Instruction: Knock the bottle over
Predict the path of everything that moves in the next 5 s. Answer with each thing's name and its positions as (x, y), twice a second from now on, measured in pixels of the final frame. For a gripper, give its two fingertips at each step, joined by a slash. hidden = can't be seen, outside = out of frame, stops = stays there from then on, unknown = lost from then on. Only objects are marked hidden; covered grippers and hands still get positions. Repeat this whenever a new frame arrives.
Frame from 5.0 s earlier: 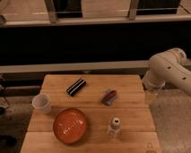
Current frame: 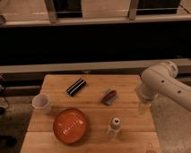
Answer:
robot's right gripper: (141, 120)/(134, 98) (140, 121)/(133, 99) (139, 122)/(132, 99) (137, 121)/(132, 102) (135, 119)/(131, 105) (130, 115)/(129, 113) (127, 118)/(127, 117) (124, 120)/(124, 119) (122, 122)/(121, 120) (119, 122)/(119, 121) (117, 122)/(116, 120)

